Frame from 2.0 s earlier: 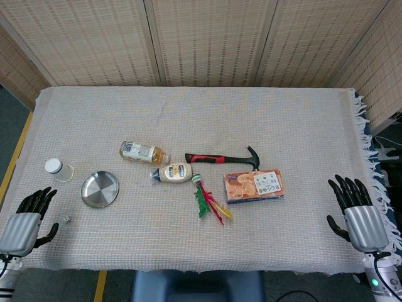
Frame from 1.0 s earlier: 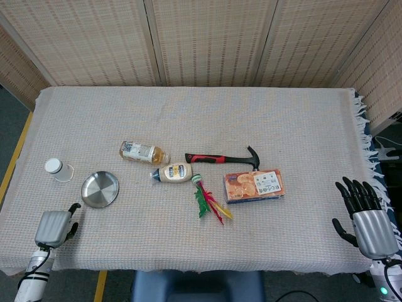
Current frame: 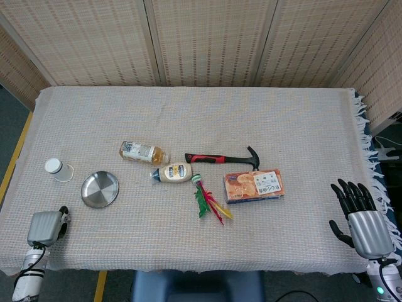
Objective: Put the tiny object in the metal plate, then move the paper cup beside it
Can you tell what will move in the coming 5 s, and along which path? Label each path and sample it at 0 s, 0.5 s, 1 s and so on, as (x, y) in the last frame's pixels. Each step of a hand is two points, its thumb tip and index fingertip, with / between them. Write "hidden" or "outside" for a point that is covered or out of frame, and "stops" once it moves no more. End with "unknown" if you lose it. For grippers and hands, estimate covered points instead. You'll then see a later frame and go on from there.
small white die: (67, 219) (67, 219) (67, 220) (86, 198) (100, 189) (105, 186) stops
left robot hand: (65, 223)/(67, 211) (67, 223)/(68, 213) (68, 223)/(69, 215) (87, 202)/(88, 193) (99, 193)/(101, 183) (97, 197)/(102, 172) (77, 199)/(77, 167) (67, 180)/(67, 151) (65, 172)/(66, 151) (63, 172)/(64, 160) (69, 172)/(70, 165)

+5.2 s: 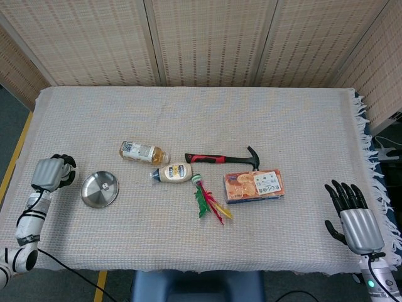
small white die: (106, 186) hidden hidden hidden hidden hidden hidden hidden hidden (93, 186) hidden
round metal plate: (100, 189) (100, 189) (97, 188) (95, 186) (92, 185) stops
white paper cup: (65, 172) (97, 181) (91, 184) (90, 186) (88, 184) (87, 183) (89, 184) (85, 183) (96, 194) (103, 208) (107, 208)
left robot hand: (73, 172)/(75, 165) (102, 180)/(104, 174) (97, 182)/(99, 176) (97, 184)/(99, 177) (94, 182)/(97, 176) (94, 181)/(96, 175) (96, 182)/(98, 177) (92, 182)/(95, 175) (102, 193)/(105, 187) (107, 209)/(112, 200) (101, 217)/(105, 194)

